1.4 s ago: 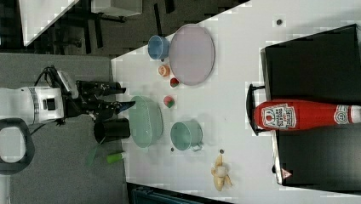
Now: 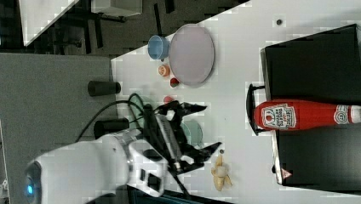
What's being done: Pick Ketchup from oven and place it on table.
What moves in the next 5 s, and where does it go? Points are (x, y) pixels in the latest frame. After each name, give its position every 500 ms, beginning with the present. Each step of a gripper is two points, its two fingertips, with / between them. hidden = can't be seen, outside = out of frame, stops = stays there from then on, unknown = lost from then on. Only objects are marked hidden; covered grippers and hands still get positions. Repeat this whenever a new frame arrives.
red ketchup bottle: (305, 115) (305, 115) (304, 111) (298, 109) (280, 109) (205, 108) (188, 109) (215, 113) (225, 113) stops
black robot gripper: (207, 107)/(221, 143) (256, 103)/(267, 142) (279, 98)/(285, 134) (275, 100)/(280, 131) (256, 103)/(261, 129) (187, 105)/(194, 126) (173, 107)/(180, 125) (202, 110)/(206, 126) (204, 106)/(208, 124) (190, 97)/(196, 120) (172, 92)/(180, 119)

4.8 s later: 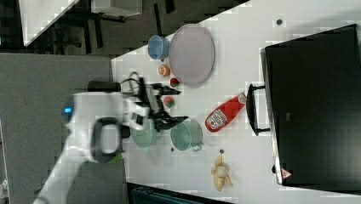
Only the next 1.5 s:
black robot gripper: (181, 92)/(188, 117) (159, 91)/(166, 121) (138, 91)/(144, 124) (118, 91)/(125, 127)

